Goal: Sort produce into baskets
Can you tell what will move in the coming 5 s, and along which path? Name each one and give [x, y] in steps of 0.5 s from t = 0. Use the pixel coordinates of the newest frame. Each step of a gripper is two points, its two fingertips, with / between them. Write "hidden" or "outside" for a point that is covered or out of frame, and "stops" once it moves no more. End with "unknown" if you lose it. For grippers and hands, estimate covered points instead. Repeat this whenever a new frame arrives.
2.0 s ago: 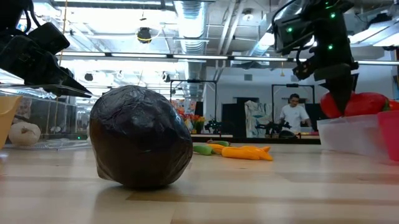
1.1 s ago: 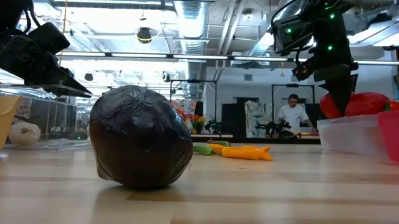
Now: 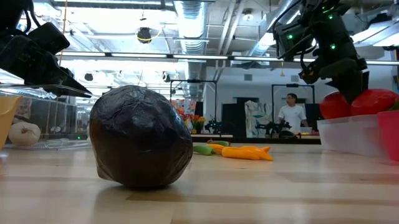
robot's left gripper: [90, 94]/[84, 90] [90, 94]/[84, 90] [92, 89]/[87, 84] [103, 57]/[97, 48] [116, 29]/[111, 19] [146, 18]/[141, 7] [147, 87]/[139, 82] [136, 140]/[129, 143] [135, 143]/[131, 145] [137, 153]/[134, 157] [137, 155]/[135, 157]
robot's right gripper: [362, 110]/[367, 104] [364, 104]/[369, 98] [353, 88]/[359, 86] [341, 76]/[346, 77] [295, 60]/[304, 71] [259, 34]/[268, 56] [261, 25]/[266, 50] [264, 12]/[265, 42] stops

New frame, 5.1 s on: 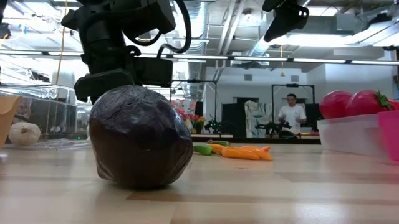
robot's left gripper: [136, 156]/[136, 157] [140, 136]/[140, 136] [84, 82]/[84, 82] outside outside outside [52, 13]/[37, 6] outside stops
robot's right gripper: [264, 12]/[265, 42] [264, 12]/[265, 42] [264, 12]/[265, 42] [264, 12]/[265, 42] [263, 12]/[265, 42] [245, 21]/[254, 46] [233, 113]/[249, 114] [236, 143]/[251, 139] [239, 158]/[254, 152] [246, 159]/[261, 155] [251, 161]/[268, 157]

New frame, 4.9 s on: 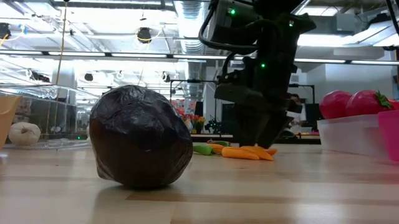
small orange pepper: [262, 151] [267, 150] [273, 149] [197, 91] [74, 5] hidden hidden hidden hidden hidden hidden
robot's left gripper: outside outside outside outside outside outside outside outside outside [121, 3]/outside [143, 50]/[135, 46]
robot's right gripper: [251, 161]/[267, 157] [256, 162]/[271, 159] [255, 155]/[260, 154] [181, 94]/[186, 98] outside/[70, 1] outside outside outside/[1, 64] [133, 67]/[143, 72] [207, 58]/[210, 57] [260, 75]/[265, 75]

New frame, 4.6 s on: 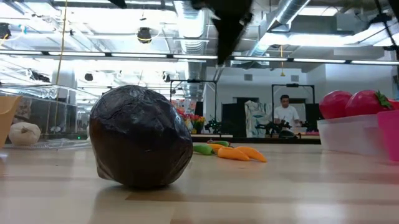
robot's left gripper: [125, 7]/outside [146, 65]/[139, 63] [146, 123]/[145, 126] [152, 132]/[156, 136] [147, 146]/[151, 153] [150, 149]/[151, 151] [153, 149]/[153, 149] [141, 107]/[141, 107] [25, 70]/[25, 70] outside outside
robot's right gripper: [221, 64]/[223, 63] [268, 76]/[272, 77] [288, 74]/[288, 77] [284, 71]/[285, 73] [282, 69]/[282, 72] [280, 68]/[281, 71] [280, 68]/[281, 71] [280, 68]/[281, 71] [280, 68]/[281, 71] [279, 67]/[280, 71] [272, 61]/[274, 67]

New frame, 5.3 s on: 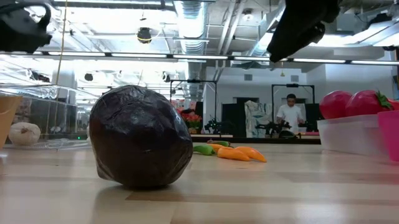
small orange pepper: [249, 153] [249, 153] [249, 153] [249, 153] [249, 153] [249, 153] [248, 153] [249, 150] [249, 147] [195, 80] [164, 41]
small orange pepper: [233, 154] [233, 154] [233, 154] [233, 154] [233, 154] [233, 154] [233, 154] [228, 154] [223, 154] stops
robot's left gripper: outside [36, 63]/[21, 60] [64, 62]/[53, 60] [71, 63]/[60, 60] [71, 63]/[60, 60] [69, 71]/[58, 69] [68, 76]/[57, 75] [70, 76]/[58, 75] [80, 71]/[68, 68] [144, 26]/[136, 20] [153, 21]/[143, 10]
robot's right gripper: [268, 53]/[271, 62] [268, 61]/[269, 73] [267, 72]/[267, 82] [235, 10]/[233, 28] [209, 77]/[207, 85] [242, 116]/[244, 117] [247, 151]/[250, 147] [255, 162]/[258, 157] [258, 160]/[258, 159] [204, 88]/[205, 89] [175, 55]/[175, 57]

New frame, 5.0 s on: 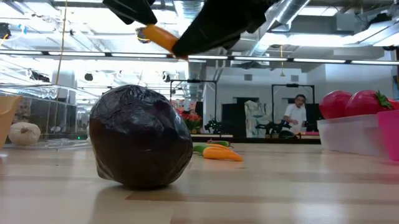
small orange pepper: [164, 41] [156, 32] [154, 30] [151, 28] [68, 42] hidden hidden hidden hidden hidden hidden
small orange pepper: [222, 154] [222, 154] [222, 154] [222, 154] [222, 154] [222, 154] [217, 155] [208, 155] [206, 155] stops
robot's left gripper: [153, 21]/[143, 10] [151, 24]/[141, 11] [149, 21]/[143, 14] [147, 20]/[145, 17] [83, 38]/[79, 35] outside outside [16, 64]/outside [32, 63]/[12, 54] [41, 62]/[22, 52] [65, 60]/[50, 51]
robot's right gripper: [175, 55]/[175, 57] [168, 46]/[168, 48] [162, 39]/[163, 41] [161, 40]/[162, 43] [170, 56]/[174, 68] [188, 81]/[192, 89] [206, 104]/[210, 109] [223, 164]/[225, 158] [220, 162]/[222, 158] [221, 162]/[221, 159] [222, 161]/[222, 161]

